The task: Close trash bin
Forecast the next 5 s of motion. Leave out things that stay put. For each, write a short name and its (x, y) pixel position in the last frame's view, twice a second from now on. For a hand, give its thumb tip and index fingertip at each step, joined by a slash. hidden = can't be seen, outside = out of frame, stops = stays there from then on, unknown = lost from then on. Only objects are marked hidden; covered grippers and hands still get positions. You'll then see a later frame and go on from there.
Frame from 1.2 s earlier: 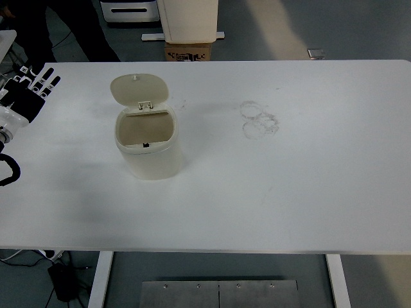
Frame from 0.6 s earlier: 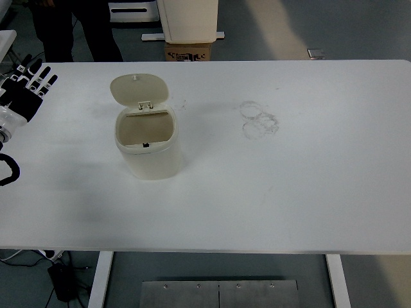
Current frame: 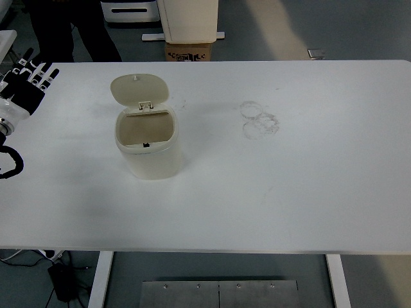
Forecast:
cream trash bin lid: (139, 90) (139, 90) (139, 90) (139, 90) (139, 90) (139, 90) (139, 90) (140, 93) (141, 103) (144, 117) (146, 125)
black and white robot hand: (42, 93)/(58, 70) (53, 83)/(69, 60) (49, 65)/(66, 44) (66, 48)/(79, 30) (95, 43)/(102, 31) (120, 73)/(118, 60) (122, 95)/(121, 71) (125, 110)/(126, 79) (133, 130)/(138, 98) (139, 151)/(145, 120) (138, 161)/(145, 131)

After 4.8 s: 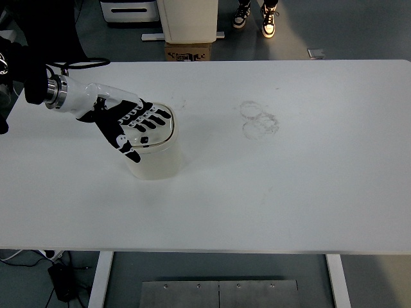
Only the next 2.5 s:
black and white robot hand: (139, 161)/(145, 131) (138, 162)/(144, 131) (138, 154)/(143, 123) (135, 101)/(136, 69) outside outside

